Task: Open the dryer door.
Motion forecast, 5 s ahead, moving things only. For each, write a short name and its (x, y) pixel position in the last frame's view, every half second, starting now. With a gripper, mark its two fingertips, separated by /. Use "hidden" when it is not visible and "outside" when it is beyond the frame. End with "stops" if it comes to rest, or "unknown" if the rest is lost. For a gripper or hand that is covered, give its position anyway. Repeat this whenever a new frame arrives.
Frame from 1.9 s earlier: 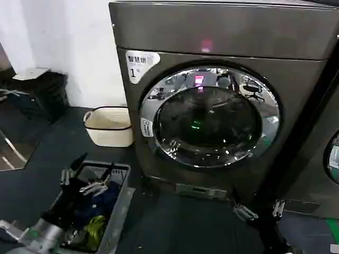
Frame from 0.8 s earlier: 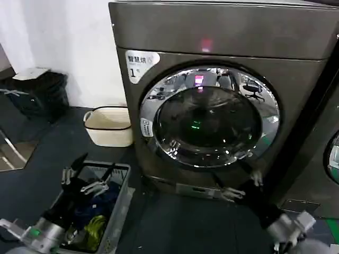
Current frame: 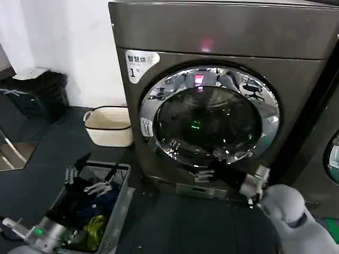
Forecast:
round chrome and glass dryer door: (209, 117) (209, 117) (209, 117) (209, 118) (209, 119) (208, 123) (207, 128) (207, 134) (209, 140) (211, 145) (212, 148)
left gripper: (91, 153)/(118, 163) (91, 154)/(117, 164) (90, 155)/(117, 165) (90, 155)/(117, 165) (90, 155)/(117, 165) (82, 151)/(109, 161) (78, 144)/(104, 154) (85, 135)/(106, 146) (97, 127)/(115, 138) (116, 124)/(131, 138) (133, 126)/(146, 143)
right gripper: (181, 166)/(201, 147) (160, 155)/(179, 134) (148, 149)/(165, 129) (142, 150)/(160, 129) (137, 152)/(155, 130) (138, 162)/(154, 138) (140, 178)/(153, 150) (144, 194)/(153, 162) (151, 210)/(158, 174) (163, 226)/(165, 185) (193, 223)/(193, 181)

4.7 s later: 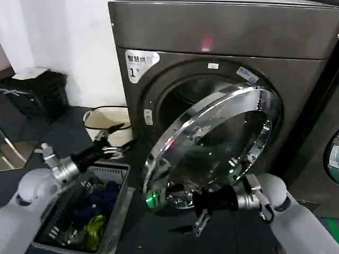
round chrome and glass dryer door: (212, 148) (213, 149) (213, 150) (215, 153) (221, 162) (231, 172) (249, 181) (281, 188) (301, 188) (315, 187) (325, 182)
left gripper: (124, 124)/(138, 139) (139, 127)/(151, 145) (154, 130)/(165, 151) (169, 135)/(178, 159) (182, 142)/(191, 169) (198, 148)/(207, 177) (220, 153)/(228, 184) (241, 160)/(251, 191) (257, 164)/(271, 196) (274, 168)/(289, 200) (287, 165)/(305, 197)
right gripper: (169, 231)/(168, 189) (208, 217)/(209, 176) (248, 203)/(250, 164) (298, 176)/(306, 142) outside outside outside outside outside outside outside

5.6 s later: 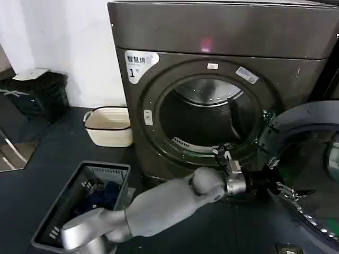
left gripper: (296, 158)/(316, 192) (295, 154)/(316, 188) (295, 151)/(316, 184) (287, 154)/(306, 189) (269, 163)/(282, 197) (218, 168)/(226, 200) (158, 168)/(165, 195) (127, 179)/(129, 207) (95, 189)/(93, 219) (80, 190)/(79, 222) (78, 191)/(77, 224)

